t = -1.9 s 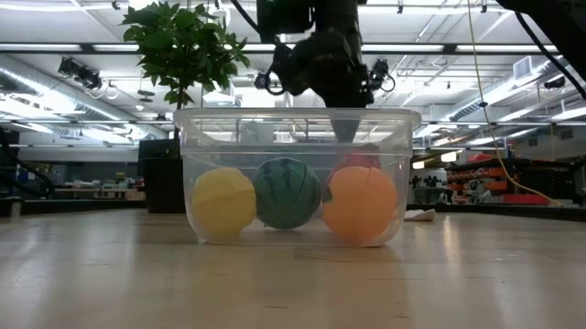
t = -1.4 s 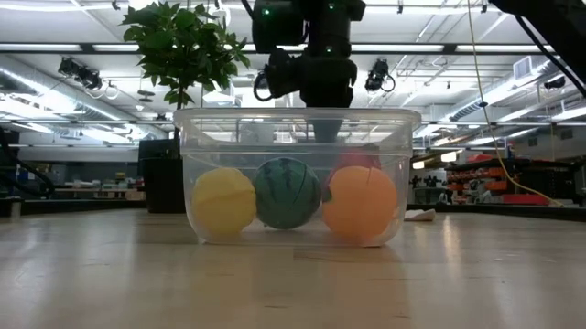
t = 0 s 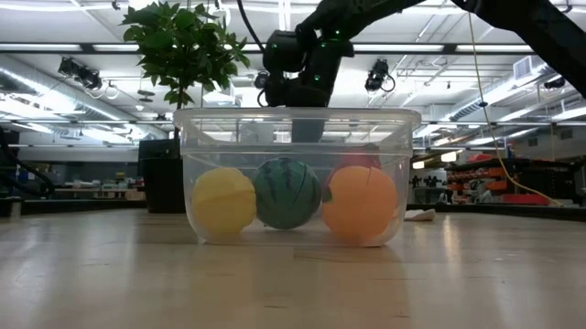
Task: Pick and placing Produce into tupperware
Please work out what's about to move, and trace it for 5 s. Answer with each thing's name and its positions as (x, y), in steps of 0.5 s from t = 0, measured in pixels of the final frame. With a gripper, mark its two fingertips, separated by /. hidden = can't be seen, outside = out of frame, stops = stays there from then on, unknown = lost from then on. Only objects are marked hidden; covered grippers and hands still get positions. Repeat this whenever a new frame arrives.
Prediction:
red apple: hidden hidden hidden hidden hidden hidden hidden (295, 113) (289, 42) (284, 54) (307, 75)
robot's right gripper: (292, 155)/(297, 162) (286, 172)/(292, 178) (292, 186)/(297, 189) (298, 201)/(305, 202) (292, 200)/(300, 201) (292, 200)/(298, 201) (293, 185)/(298, 187) (286, 108)/(287, 121) (281, 29)/(281, 68) (268, 54)/(277, 91) (301, 59)/(301, 87)

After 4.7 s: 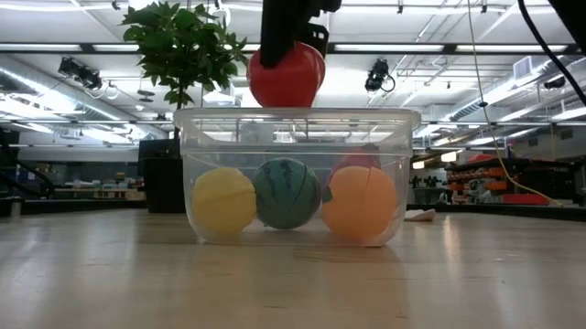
red apple: (286, 78) (321, 74) (304, 78) (298, 78) (299, 102) (309, 135) (312, 141) stops
robot's right gripper: (269, 66)/(279, 98) (306, 67)/(312, 93) (276, 66)/(294, 97) (276, 69)/(294, 98) (273, 71)/(295, 99) (271, 67)/(297, 102) (328, 67)/(334, 91) (350, 61)/(350, 62) outside outside outside

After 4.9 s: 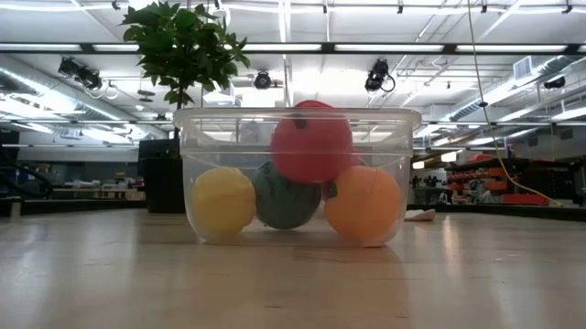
robot's left gripper: outside outside outside outside (300, 68)/(322, 62) (309, 129)/(337, 125) (282, 155)/(316, 160) (268, 185)/(302, 193) (266, 184)/(297, 192) (265, 184)/(296, 193) (270, 189)/(302, 196)
robot's right gripper: outside (546, 26)/(546, 26) (561, 28)/(561, 28) (554, 29)/(554, 29) (556, 28)/(555, 28) (560, 29)/(560, 29) (561, 28)/(560, 29) (564, 24)/(564, 25) stops

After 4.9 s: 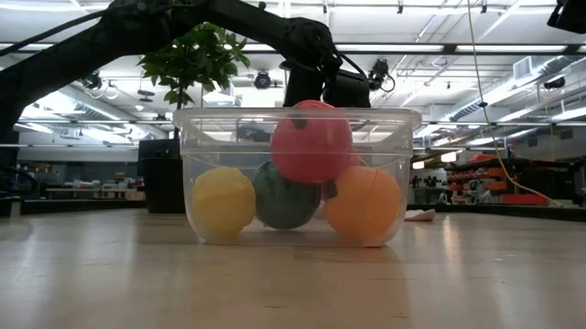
robot's left gripper: (267, 186)/(299, 194) (257, 203)/(289, 214) (258, 205)/(290, 216) (267, 195)/(299, 204) (266, 194)/(295, 202) (270, 195)/(290, 200) (276, 196)/(287, 199) (281, 196)/(282, 197) (274, 194)/(275, 194) (279, 149)/(280, 149) (293, 91)/(293, 91)

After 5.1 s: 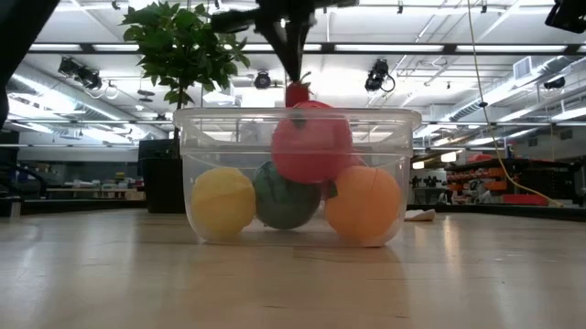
red strawberry: (297, 95) (262, 68) (240, 45) (258, 42) (243, 51) (251, 62) (261, 65) (266, 67) hidden hidden hidden
robot's left gripper: (295, 82)/(295, 82) (302, 31)/(302, 31) (253, 28)/(253, 28) (250, 4)/(250, 4) (259, 41)/(259, 41) (264, 47)/(264, 47) (266, 50)/(266, 50) (265, 50)/(267, 49) (262, 53)/(285, 45) outside outside

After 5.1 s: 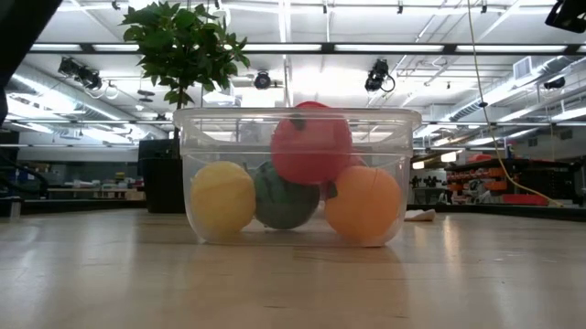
robot's right gripper: (565, 18)/(564, 19) (567, 16)/(566, 17) (564, 19)/(563, 20) (560, 23)/(560, 24) (557, 25)/(557, 27) (552, 30)/(552, 31) (552, 30)/(552, 31) (552, 30)/(552, 31) (546, 36)/(546, 37) stops

